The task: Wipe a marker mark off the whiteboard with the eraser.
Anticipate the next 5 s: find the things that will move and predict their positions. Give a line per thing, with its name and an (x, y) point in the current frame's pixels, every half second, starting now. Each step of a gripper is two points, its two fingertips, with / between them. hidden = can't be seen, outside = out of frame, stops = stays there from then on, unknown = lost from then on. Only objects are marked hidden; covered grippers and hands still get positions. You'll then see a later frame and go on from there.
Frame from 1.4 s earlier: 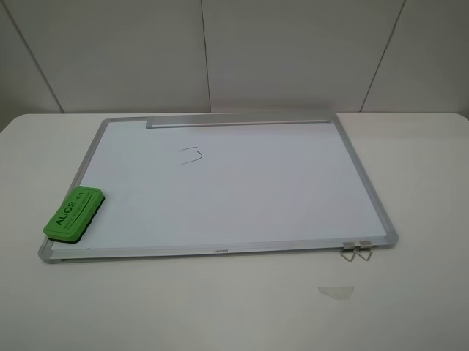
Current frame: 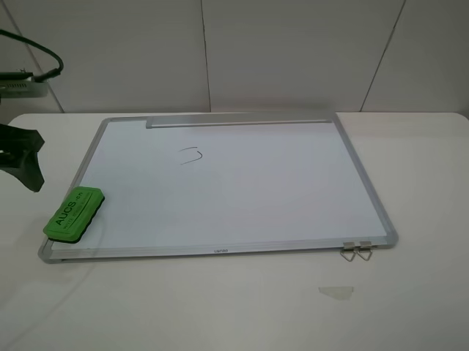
green whiteboard eraser: (75, 214) (75, 214) (78, 214) (82, 214) (81, 216) (82, 212) (89, 147) (148, 129) (189, 151) (187, 158) (170, 150)
black robot gripper: (0, 192)/(37, 192) (29, 203)/(70, 202) (59, 208)/(99, 208) (77, 206)/(113, 210) (75, 209)/(109, 213) (74, 205)/(106, 209) (81, 140)/(114, 142) (143, 124)/(170, 129) (184, 146)/(209, 154) (182, 153)/(206, 161) (165, 146)/(190, 153)

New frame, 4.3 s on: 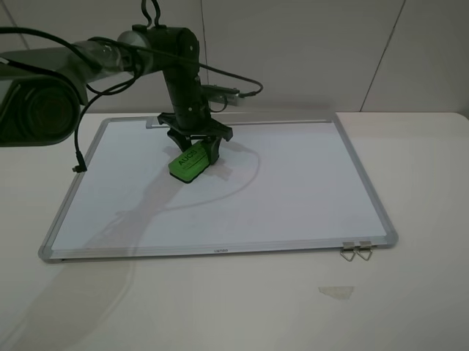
green whiteboard eraser: (193, 160) (176, 153) (156, 148) (184, 153) (201, 157) (176, 157) (141, 156) (105, 168) (74, 215) (79, 219) (80, 219)
black robot gripper: (188, 155)/(213, 164) (171, 148)/(196, 156) (151, 144)/(176, 152) (178, 149)/(203, 156) (195, 152)/(220, 159) (168, 153)/(197, 159) (129, 152)/(163, 157) (91, 165)/(129, 167) (61, 210)/(101, 212) (64, 215)/(104, 216) (50, 216)/(98, 216)

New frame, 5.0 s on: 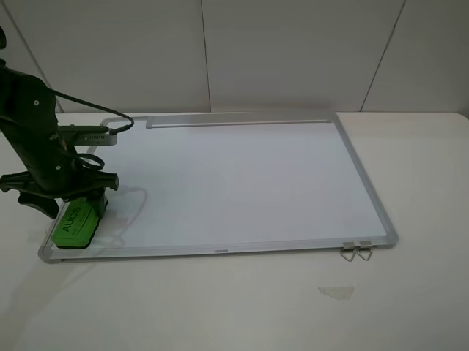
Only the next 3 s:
black robot gripper: (54, 219)/(101, 219) (4, 182)/(59, 185) outside outside outside outside outside

